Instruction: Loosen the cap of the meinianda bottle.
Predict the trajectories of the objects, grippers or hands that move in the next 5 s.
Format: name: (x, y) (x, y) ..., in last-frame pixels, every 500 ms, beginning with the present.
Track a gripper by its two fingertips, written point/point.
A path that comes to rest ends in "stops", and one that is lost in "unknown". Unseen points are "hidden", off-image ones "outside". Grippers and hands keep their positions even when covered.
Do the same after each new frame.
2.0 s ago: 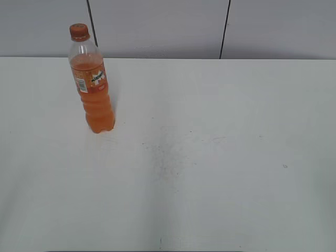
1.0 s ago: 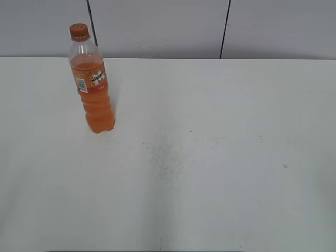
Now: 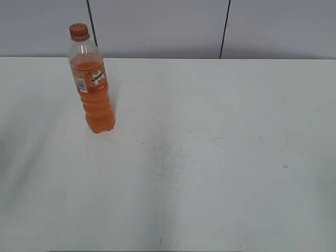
orange Mirinda soda bottle: (92, 83) (92, 83) (92, 83) (92, 83) (92, 83) (92, 83) (92, 83) (92, 83) (92, 83) (102, 84) (150, 88)
robot's left gripper: outside outside (4, 54)/(27, 64) (39, 79)/(49, 93) (45, 77)/(51, 90) (60, 85)/(66, 102) (101, 89)/(103, 106) (110, 96)/(111, 109) (110, 99)/(112, 111) (116, 102)/(117, 113) (175, 108)/(175, 122)

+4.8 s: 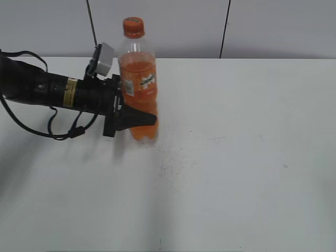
orange Mirinda soda bottle: (139, 84) (171, 95) (171, 100) (171, 104) stops
robot's left gripper: (155, 104)/(155, 118) (186, 115)/(188, 129) (185, 123)/(187, 137) stops
robot's right gripper: outside outside outside outside outside outside outside outside outside/(307, 4) (181, 25)/(210, 34) (157, 29)/(186, 36)

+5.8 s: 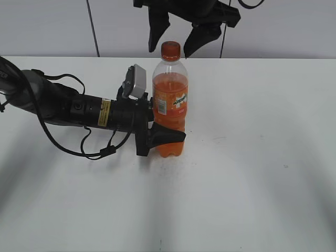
robot's right gripper: (152, 51)/(182, 55) (160, 52)/(176, 54) (161, 54)/(175, 52) (164, 57)/(172, 49) (166, 60)/(167, 48) (170, 61)/(163, 48) (171, 60)/(161, 48) (171, 61)/(161, 48) (171, 62)/(160, 46) (163, 64)/(159, 45) (152, 35)/(171, 30)

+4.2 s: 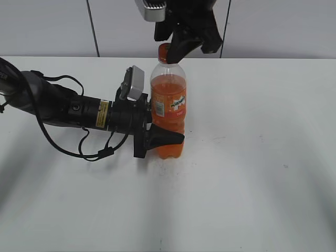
robot's right gripper: (170, 63)/(160, 44) (156, 53)/(161, 37) (150, 32)/(174, 33) (160, 33)/(185, 38) (157, 44)/(182, 48) (153, 47)/(179, 52) (152, 50)/(178, 54) (153, 50)/(178, 54) (157, 50)/(182, 53) (154, 51)/(179, 54) (156, 61)/(180, 64)

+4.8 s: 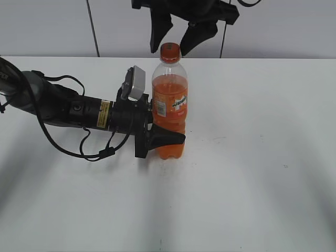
robot's right gripper: (154, 52)/(179, 54) (154, 59)/(179, 61) (157, 58)/(176, 60) (158, 59)/(176, 60) (161, 62)/(173, 57) (164, 65)/(169, 54) (166, 67)/(164, 55) (169, 67)/(159, 54) (168, 68)/(159, 54) (168, 68)/(158, 53) (165, 69)/(154, 48)

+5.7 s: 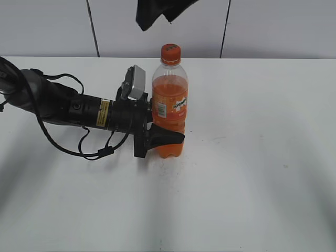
robot's right gripper: (144, 27)/(166, 21) (161, 34)/(188, 37) (159, 50)/(186, 52) (158, 55)/(184, 58) (161, 57)/(178, 59) (160, 60)/(173, 56) (163, 64)/(168, 54) (165, 66)/(163, 53) (168, 65)/(158, 52) stops

